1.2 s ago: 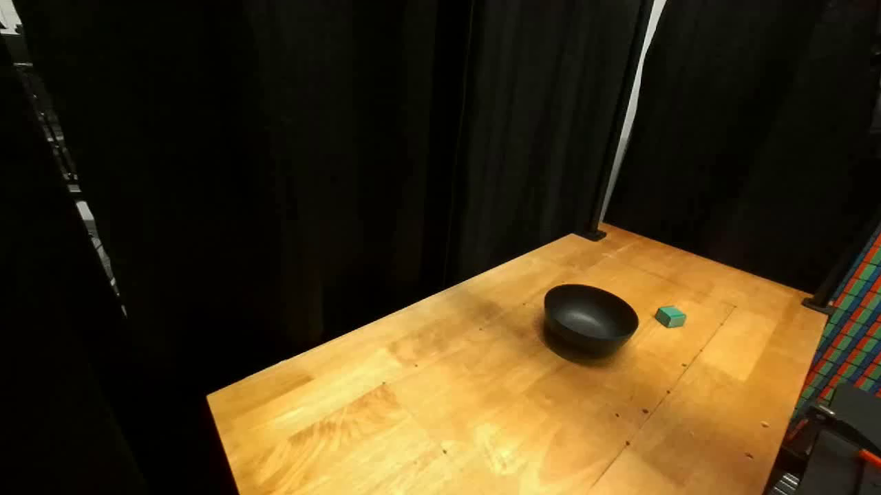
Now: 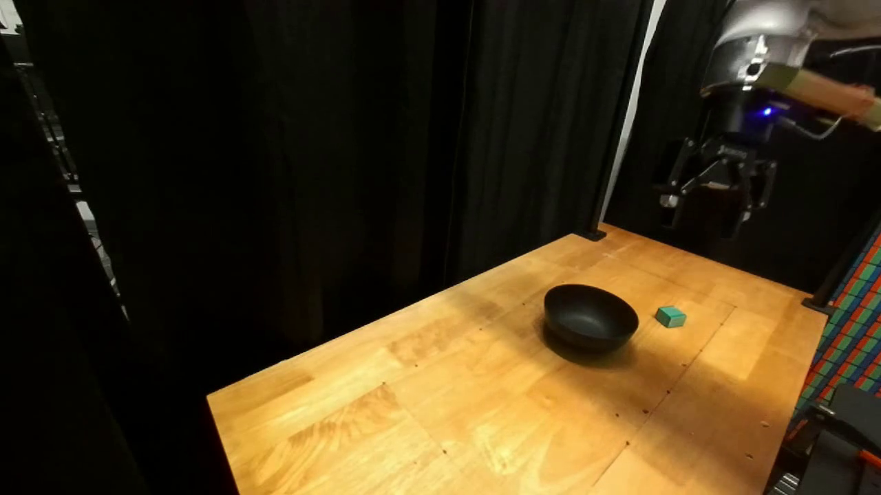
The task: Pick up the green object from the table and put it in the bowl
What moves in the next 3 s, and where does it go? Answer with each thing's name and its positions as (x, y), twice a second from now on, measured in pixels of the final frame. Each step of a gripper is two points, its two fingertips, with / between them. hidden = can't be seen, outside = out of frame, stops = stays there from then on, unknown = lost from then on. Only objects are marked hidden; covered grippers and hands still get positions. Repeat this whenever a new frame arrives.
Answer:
green block: (670, 316) (670, 316) (670, 316) (670, 315) (665, 308) (661, 302) (658, 297)
black robot gripper: (666, 227)/(728, 238) (658, 254)/(716, 266) (650, 281)/(705, 295) (643, 302)/(693, 317) (643, 300)/(684, 313) (644, 297)/(675, 308) (644, 296)/(668, 305)

